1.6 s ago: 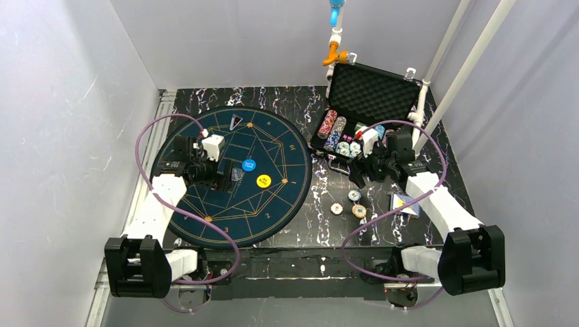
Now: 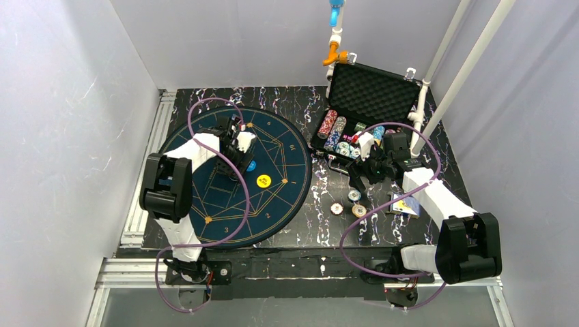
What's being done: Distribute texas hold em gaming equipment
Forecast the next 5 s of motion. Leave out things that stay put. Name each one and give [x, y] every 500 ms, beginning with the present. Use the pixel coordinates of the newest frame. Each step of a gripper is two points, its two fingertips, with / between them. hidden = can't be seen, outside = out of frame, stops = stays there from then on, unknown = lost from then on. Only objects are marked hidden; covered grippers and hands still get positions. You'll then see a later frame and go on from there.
blue small blind button: [249, 164] [249, 164] [249, 164] [249, 164] [249, 164] [249, 164] [249, 164] [248, 165] [247, 165] [240, 164] [233, 164]
left gripper: [242, 169]/[233, 179] [246, 157]/[239, 167] [251, 145]/[244, 154] [260, 137]/[253, 146] [271, 143]/[264, 153] [268, 144]/[259, 156] [265, 144]/[254, 159] [259, 150]/[249, 163] [253, 159]/[244, 168] [247, 158]/[237, 166] [233, 165]/[225, 175]

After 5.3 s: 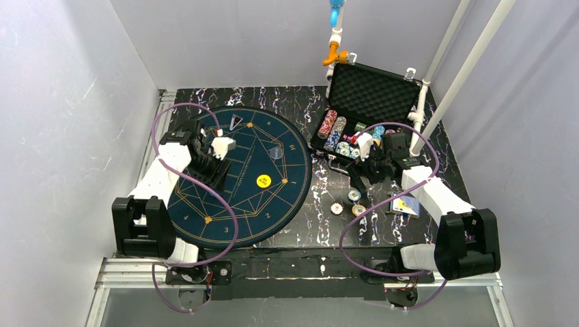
blue small blind button: hidden [208, 214] hidden [223, 218] stops
yellow big blind button: [263, 181] [263, 181] [263, 181] [263, 181] hidden hidden hidden hidden [252, 174] [206, 154] [189, 153]
left gripper: [223, 179]/[217, 189] [215, 204]/[207, 214] [231, 204]/[222, 215] [231, 208]/[221, 218] [245, 199]/[234, 209] [262, 187]/[249, 198] [276, 178]/[261, 188] [273, 176]/[261, 186] [260, 168]/[249, 178] [211, 149]/[202, 155] [194, 147]/[184, 152]

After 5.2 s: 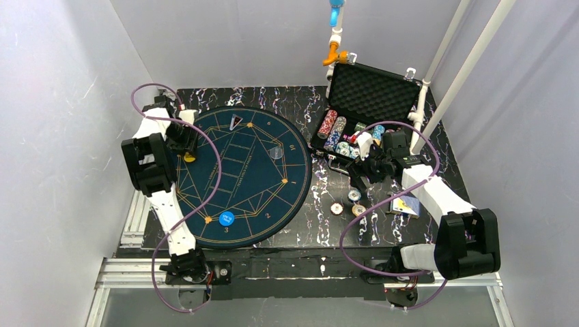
left gripper: [194, 150]/[184, 154] [191, 150]/[180, 154] [192, 151]/[178, 153] [197, 141]/[182, 142] [209, 149]/[193, 153] [213, 152]/[195, 156] [214, 152]/[197, 156] [215, 152]/[197, 156] [215, 151]/[197, 156] [212, 150]/[194, 156] [209, 149]/[191, 156]
right gripper: [349, 171]/[361, 190] [349, 171]/[361, 190] [349, 171]/[361, 190] [349, 171]/[361, 190] [330, 195]/[348, 208] [324, 206]/[343, 214] [325, 207]/[342, 214] [327, 209]/[341, 214] [324, 205]/[337, 211] [307, 189]/[321, 195] [299, 182]/[313, 187]

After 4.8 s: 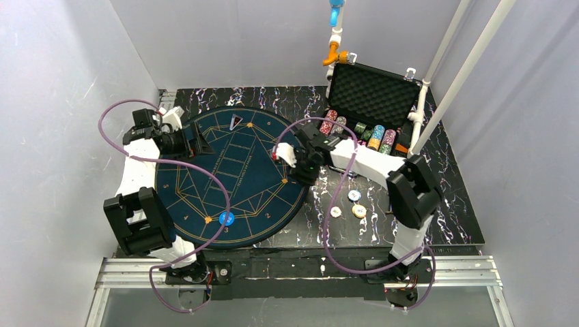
right gripper: [296, 179]/[309, 184] [304, 187]/[320, 194] [313, 196]/[330, 203] [321, 204]/[340, 212] [322, 210]/[339, 215] [324, 211]/[339, 216] [315, 200]/[330, 206] [291, 166]/[305, 172] [282, 143]/[295, 150] [279, 137]/[293, 145] [276, 134]/[292, 146]

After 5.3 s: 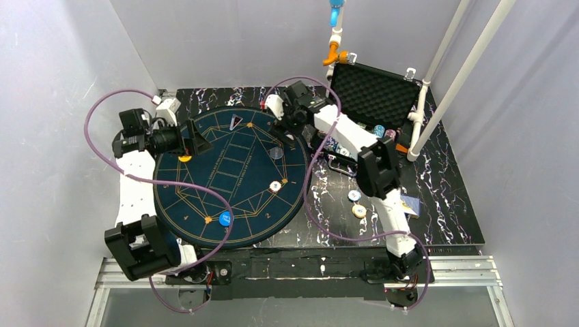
left gripper: [210, 145]/[193, 154] [251, 149]/[241, 167] [287, 175]/[271, 188] [287, 180]/[273, 190] [285, 182]/[272, 190] [284, 182]/[272, 190] [285, 181]/[272, 190] [286, 181]/[272, 190] [285, 182]/[273, 191] stops
right gripper: [273, 133]/[291, 146] [321, 160]/[336, 177] [341, 164]/[353, 184] stops

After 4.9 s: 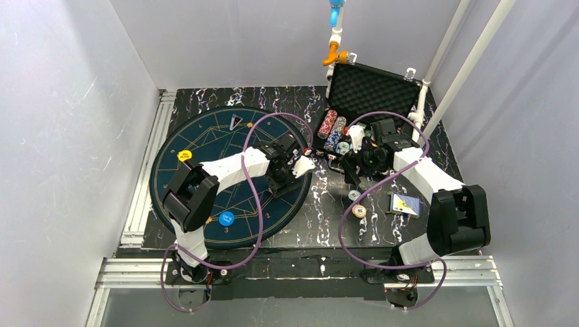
red and white poker chips: [275, 188] [275, 188] [275, 188] hidden hidden hidden hidden [241, 229] stops
left gripper: [284, 186]/[273, 195] [283, 187]/[273, 195] [283, 187]/[273, 195] [269, 200]/[258, 208] [249, 219]/[236, 227] [247, 222]/[235, 230] [258, 214]/[243, 224] [278, 196]/[257, 208] [282, 184]/[270, 193] stops

